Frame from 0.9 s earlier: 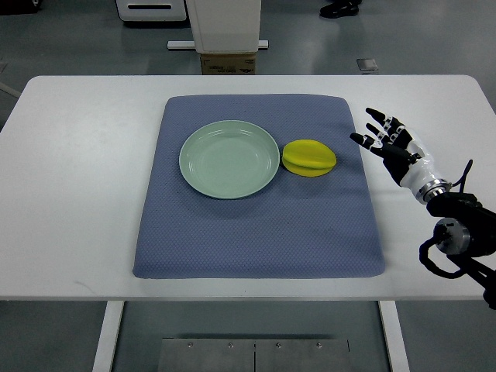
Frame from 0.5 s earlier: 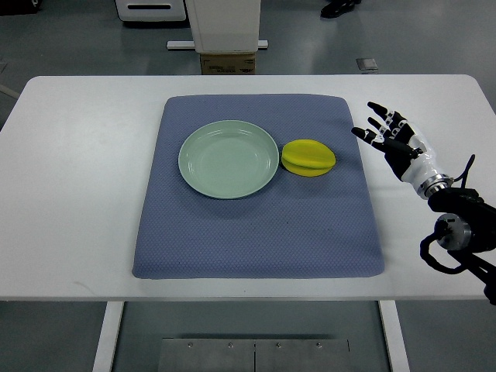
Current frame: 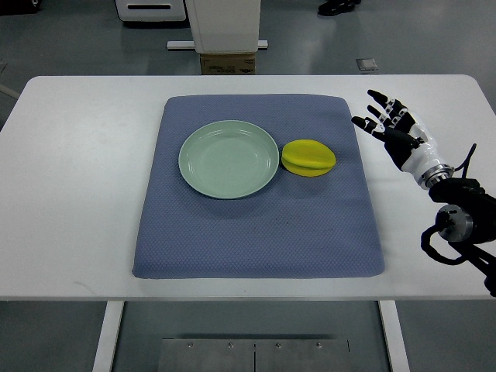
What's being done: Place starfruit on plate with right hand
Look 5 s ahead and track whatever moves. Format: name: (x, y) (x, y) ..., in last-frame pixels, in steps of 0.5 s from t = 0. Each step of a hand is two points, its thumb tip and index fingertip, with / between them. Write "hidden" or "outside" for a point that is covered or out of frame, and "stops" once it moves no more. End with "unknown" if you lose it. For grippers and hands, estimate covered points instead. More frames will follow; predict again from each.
yellow starfruit: (308, 158) (308, 158) (308, 158) (308, 158) (308, 158) (308, 158) (308, 158) (308, 158) (308, 158) (295, 154) (268, 147)
black and white robot hand: (353, 119)/(369, 91) (354, 116)/(367, 86) (348, 124)/(357, 84) (341, 134)/(344, 84) (306, 171)/(295, 126) (291, 175)/(281, 132) (294, 176)/(284, 134) (295, 178)/(285, 138) (292, 173)/(284, 141) (278, 162)/(271, 136) (252, 156)/(243, 130)

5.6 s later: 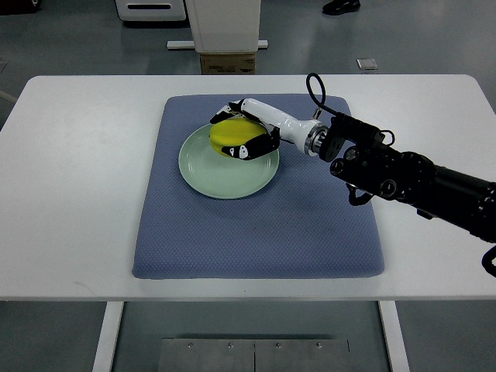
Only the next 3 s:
yellow starfruit: (237, 138) (241, 151) (245, 164) (242, 169) stops
black and white robot hand: (222, 150)/(211, 122) (227, 163)/(215, 135) (231, 177)/(218, 148) (232, 187)/(215, 144) (228, 162)/(214, 116) (291, 111)/(294, 67) (328, 100)/(342, 67)

